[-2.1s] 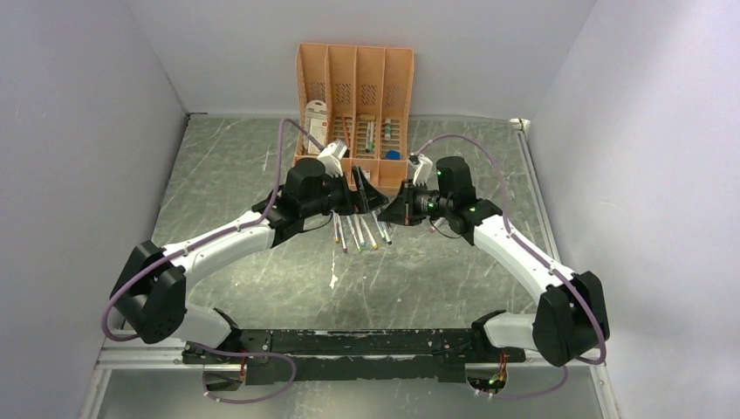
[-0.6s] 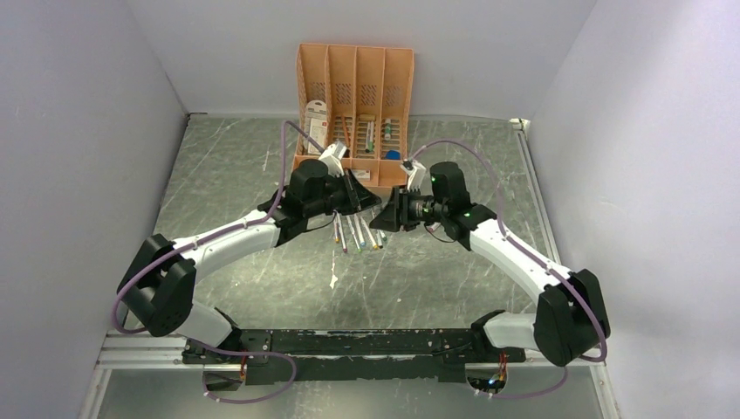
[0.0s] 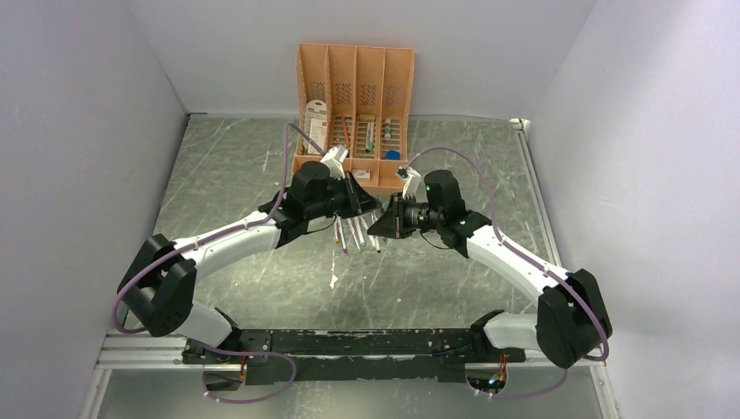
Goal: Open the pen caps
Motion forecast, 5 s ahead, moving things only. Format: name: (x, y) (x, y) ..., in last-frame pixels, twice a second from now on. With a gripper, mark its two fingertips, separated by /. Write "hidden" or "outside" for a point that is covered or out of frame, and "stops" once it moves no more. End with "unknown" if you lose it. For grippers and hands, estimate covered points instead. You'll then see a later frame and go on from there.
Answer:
thin white marker pen: (373, 235) (371, 261) (370, 252) (376, 232) (378, 224) stops
robot's left gripper: (377, 202)/(379, 202) (359, 184)/(360, 184) (344, 170)/(345, 169) (330, 187)/(331, 187) (325, 195)/(327, 194) (326, 199)/(327, 199) (317, 197)/(319, 196) (309, 206)/(311, 206) (304, 209)/(309, 208) (300, 202)/(311, 201) (325, 207)/(341, 206)
robot's right gripper: (369, 232)/(371, 231) (366, 257)/(367, 257) (367, 268)/(369, 267) (364, 230)/(366, 229) (368, 226)/(371, 224) (365, 225)/(374, 222) (371, 217)/(386, 212) (387, 222)/(401, 218) (388, 221)/(403, 218) (397, 213)/(413, 210) (419, 202)/(441, 203)

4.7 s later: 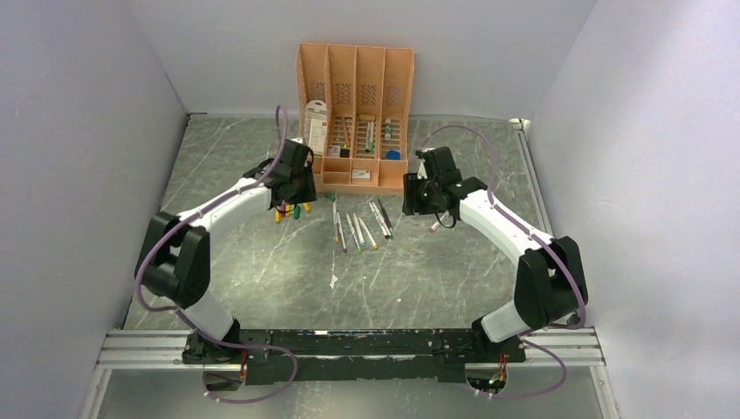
white marker with pink end: (442, 220) (442, 220) (442, 220) (438, 220) (429, 221) (416, 225) (402, 225) (389, 229) (380, 232) (375, 233) (371, 235)
blue pen cap: hidden (453, 208) hidden hidden hidden (413, 207) (397, 203) (382, 205) (373, 211) hidden hidden
robot's left gripper: (305, 198)/(317, 197) (323, 211)/(351, 210) (323, 212)/(351, 211) (323, 212)/(352, 211) (325, 212)/(353, 211) (328, 213)/(356, 212) (347, 209)/(370, 207) (364, 208)/(382, 202) (367, 208)/(381, 202) (373, 206)/(374, 206) (371, 210)/(372, 209)
robot's right gripper: (404, 209)/(422, 208) (427, 199)/(454, 203) (432, 209)/(456, 215) (433, 214)/(448, 217) (424, 218)/(428, 219) (415, 220)/(419, 220) (399, 219)/(402, 218) (386, 222)/(388, 222) (375, 226)/(378, 226) (372, 225)/(374, 224) (366, 224)/(375, 221)

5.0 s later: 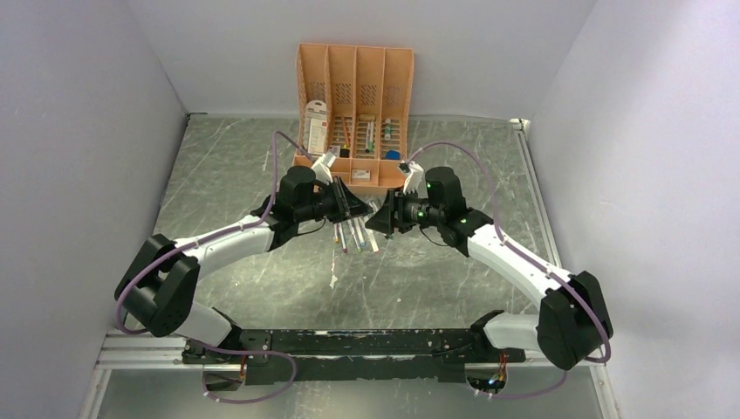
white marker with pink end: (371, 235) (371, 235) (370, 236) (372, 264) (375, 243) (385, 230) (380, 229) stops
blue pen cap: hidden hidden hidden (335, 163) (320, 172) (314, 188) (313, 190) (312, 192) hidden hidden hidden
robot's left gripper: (370, 210)/(372, 210) (371, 208)/(373, 208) (369, 207)/(371, 207) (337, 164)/(339, 163) (318, 172)/(320, 171) (312, 188)/(314, 187) (312, 190)/(314, 189) (311, 193)/(314, 192) (310, 192)/(313, 191) (305, 192)/(308, 191) (302, 201)/(305, 201)
robot's right gripper: (366, 224)/(375, 221) (364, 225)/(370, 224) (365, 227)/(367, 226) (366, 257)/(368, 257) (371, 234)/(374, 233) (381, 223)/(384, 223) (377, 224)/(381, 223) (372, 226)/(381, 223) (364, 219)/(391, 211) (369, 228)/(397, 220) (370, 233)/(398, 225)

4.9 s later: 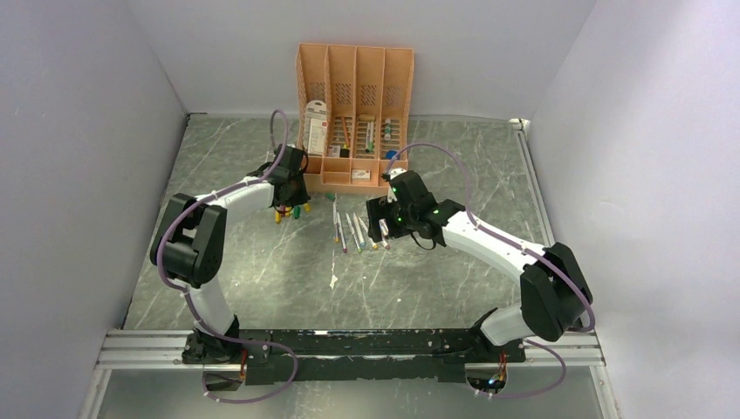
robot's left gripper: (302, 201)/(305, 200) (300, 203)/(305, 202) (295, 196)/(304, 194) (277, 182)/(308, 175) (262, 180)/(294, 174) (240, 194)/(272, 188) (233, 194)/(264, 189) (228, 203)/(258, 199) (229, 202)/(259, 200) (232, 199)/(262, 199) (234, 204)/(264, 205)
robot's right gripper: (370, 233)/(398, 225) (368, 234)/(398, 226) (367, 234)/(398, 226) (367, 231)/(398, 222) (407, 188)/(440, 189) (471, 193)/(504, 203) (468, 201)/(499, 211) (460, 197)/(492, 201) (457, 206)/(489, 208) stops

